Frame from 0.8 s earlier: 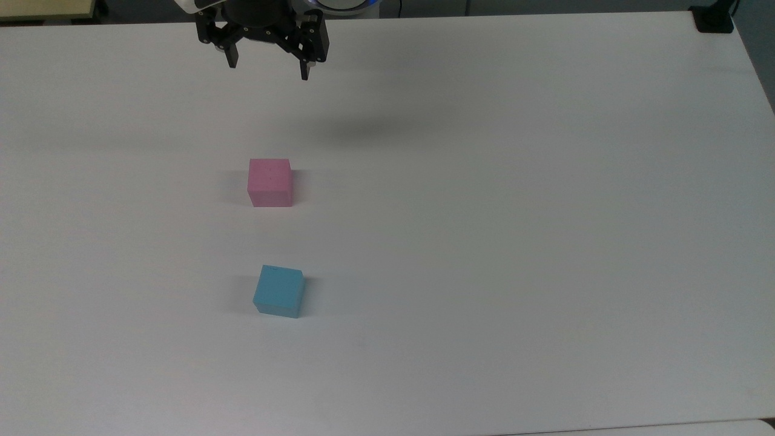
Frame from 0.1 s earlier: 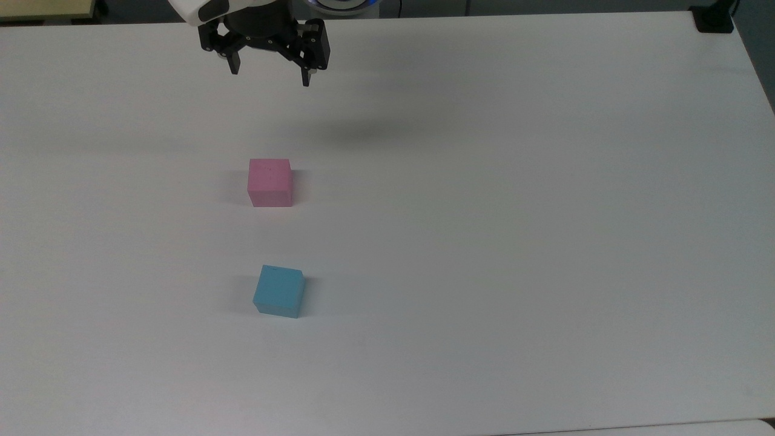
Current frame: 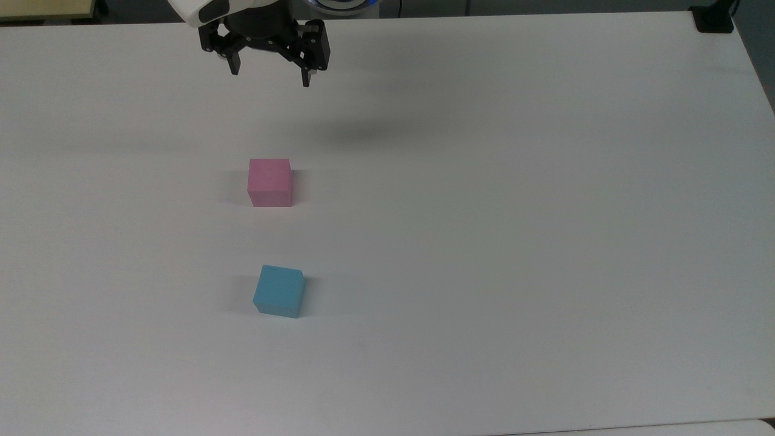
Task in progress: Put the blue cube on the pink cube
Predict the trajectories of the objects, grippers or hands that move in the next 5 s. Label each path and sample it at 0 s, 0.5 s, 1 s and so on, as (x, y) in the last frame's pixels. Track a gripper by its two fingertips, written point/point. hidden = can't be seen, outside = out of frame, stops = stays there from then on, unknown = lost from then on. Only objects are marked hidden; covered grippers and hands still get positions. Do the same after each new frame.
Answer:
blue cube: (280, 292) (280, 292) (280, 292) (280, 292) (282, 296) (280, 294) (280, 296) (276, 289) (271, 269) (267, 169) (275, 166)
gripper: (239, 71)/(303, 81) (240, 76)/(304, 86) (227, 181)/(288, 192) (229, 269)/(286, 281) (238, 278)/(294, 292) (235, 279)/(291, 293) (262, 285)/(317, 297) (270, 295)/(307, 303) (250, 263)/(288, 270) (246, 167)/(283, 170) (258, 164)/(292, 166)

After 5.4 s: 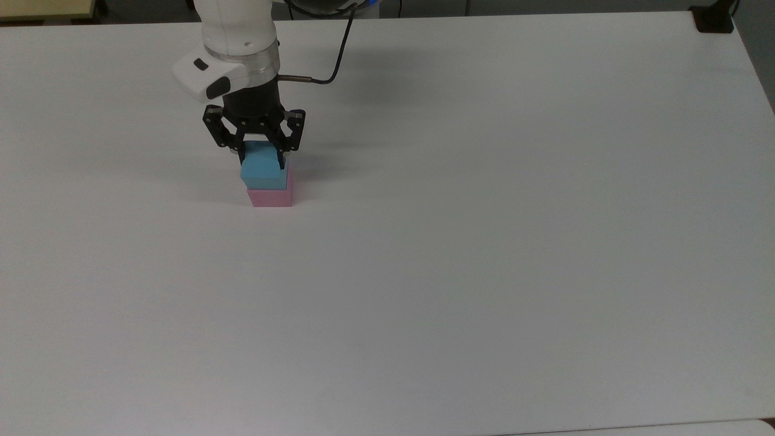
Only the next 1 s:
gripper: (247, 165)/(280, 166) (232, 156)/(287, 159) (243, 80)/(306, 82)

